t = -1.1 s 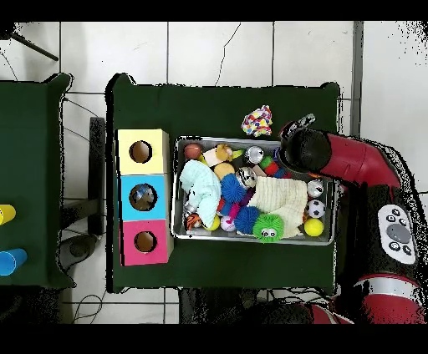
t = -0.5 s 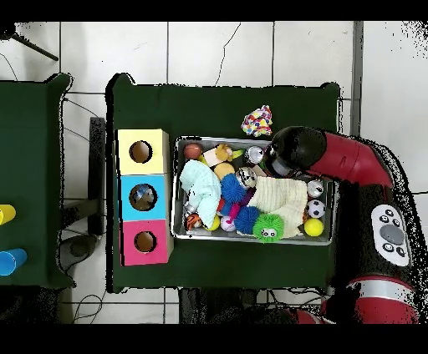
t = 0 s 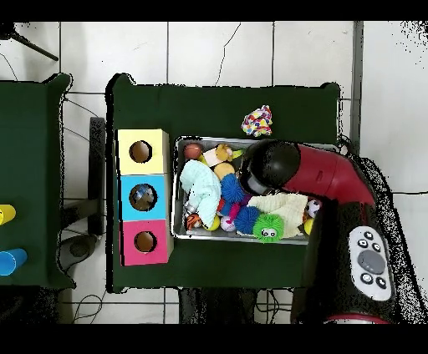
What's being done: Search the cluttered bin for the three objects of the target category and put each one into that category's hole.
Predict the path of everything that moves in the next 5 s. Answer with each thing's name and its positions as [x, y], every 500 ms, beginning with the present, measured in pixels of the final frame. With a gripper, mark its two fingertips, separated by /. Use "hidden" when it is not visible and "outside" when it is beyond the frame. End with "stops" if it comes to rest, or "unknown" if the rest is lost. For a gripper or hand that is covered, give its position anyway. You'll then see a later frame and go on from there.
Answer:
gripper: [264, 175]/[268, 177] [250, 178]/[254, 181] [251, 182]/[254, 185] [241, 185]/[245, 187] [214, 183]/[217, 186] [196, 166]/[200, 169] [166, 172]/[169, 175] [154, 177]/[157, 180] [159, 182]/[162, 185] [161, 190]/[163, 193] [154, 192]/[156, 194]

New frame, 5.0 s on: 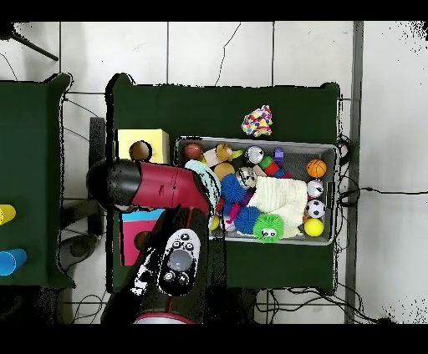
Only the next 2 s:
gripper: [153, 193]/[155, 195] [148, 194]/[151, 196] [145, 190]/[155, 200] [142, 198]/[150, 210] [143, 195]/[152, 207]

